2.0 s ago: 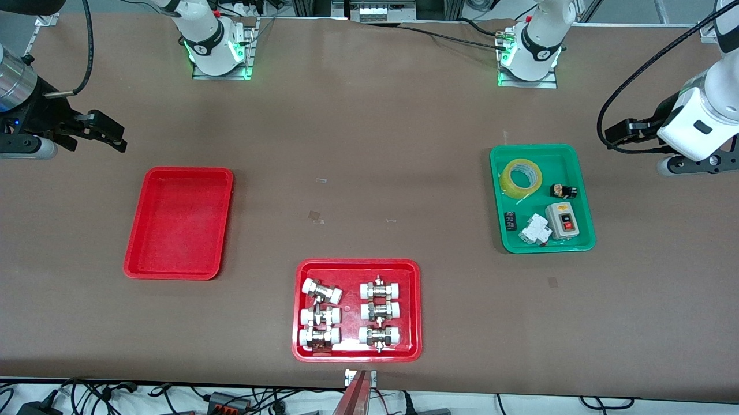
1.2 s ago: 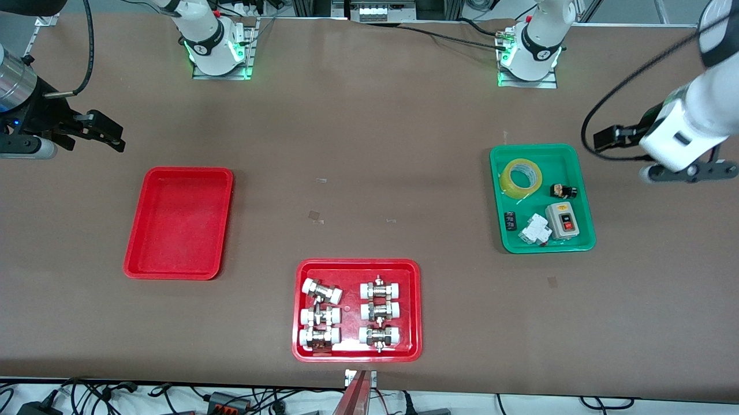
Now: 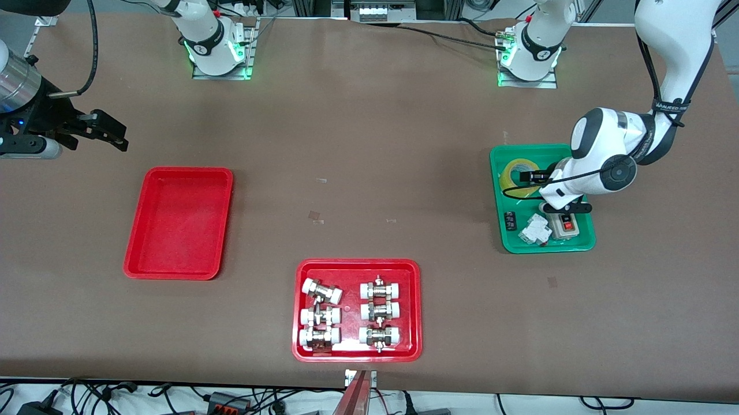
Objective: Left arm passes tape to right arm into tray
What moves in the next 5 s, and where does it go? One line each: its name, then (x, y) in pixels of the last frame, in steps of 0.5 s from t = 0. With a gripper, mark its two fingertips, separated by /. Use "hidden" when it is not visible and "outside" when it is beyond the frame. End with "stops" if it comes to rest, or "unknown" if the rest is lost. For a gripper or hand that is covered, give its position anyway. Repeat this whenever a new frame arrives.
yellow tape roll: (521, 178) (521, 177) (522, 177) (533, 164) (552, 142) (496, 153) (372, 182) (314, 200) (310, 210) stops
robot's left gripper: (524, 178)/(553, 177) (529, 177)/(546, 177) (535, 176)/(541, 176) (552, 168)/(560, 168) (576, 137)/(586, 138) (516, 146)/(524, 144) (375, 170)/(381, 165) (311, 185)/(312, 177) (310, 195)/(310, 188) (315, 198)/(319, 193) (317, 199)/(322, 195)
robot's right gripper: (77, 146)/(124, 147) (78, 146)/(124, 147) (78, 146)/(124, 147) (78, 146)/(124, 147) (78, 144)/(124, 146) (89, 149)/(134, 151) (96, 149)/(140, 150) (121, 149)/(161, 148) (200, 170)/(223, 158) (250, 209)/(266, 194) (278, 230)/(297, 215)

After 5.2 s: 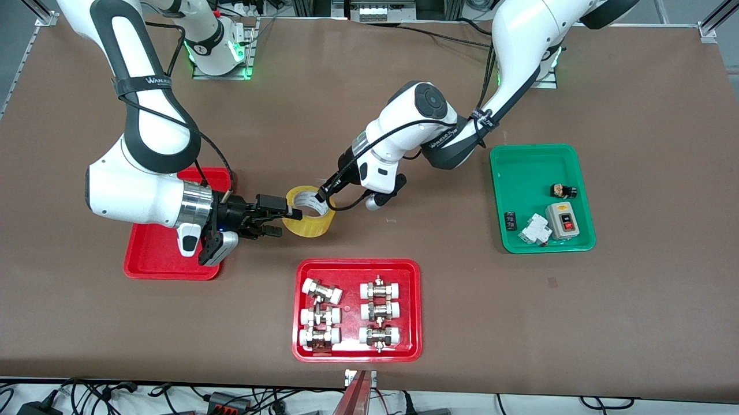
yellow tape roll: (308, 212) (311, 216) (315, 221) (312, 225) (292, 233) (249, 232) (194, 220) (184, 216) (184, 221) stops
robot's left gripper: (318, 199)/(322, 195) (321, 204)/(326, 200) (325, 209)/(330, 205) (324, 212)/(331, 207) (362, 234)/(381, 215) (472, 203)/(500, 179) (547, 161)/(590, 150) (584, 161)/(632, 160) (591, 143)/(638, 142) (596, 141)/(643, 138) (599, 137)/(646, 133)
robot's right gripper: (282, 232)/(301, 216) (293, 230)/(313, 214) (302, 230)/(314, 220) (300, 233)/(312, 223) (297, 235)/(309, 226) (231, 236)/(239, 229) (179, 218)/(184, 211) (177, 218)/(182, 210) (166, 230)/(180, 213) (133, 228)/(162, 210) (107, 174)/(146, 165)

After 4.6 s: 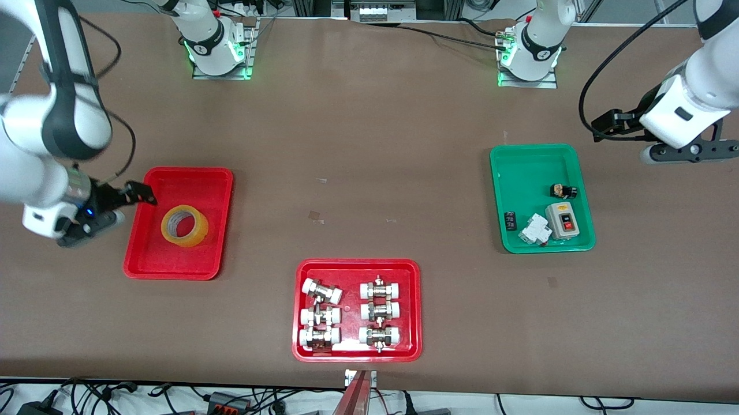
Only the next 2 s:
robot's right gripper: (123, 219)/(154, 203) (109, 161)/(150, 153) (87, 132)/(132, 127) (75, 139)/(119, 141) (74, 139)/(119, 141)

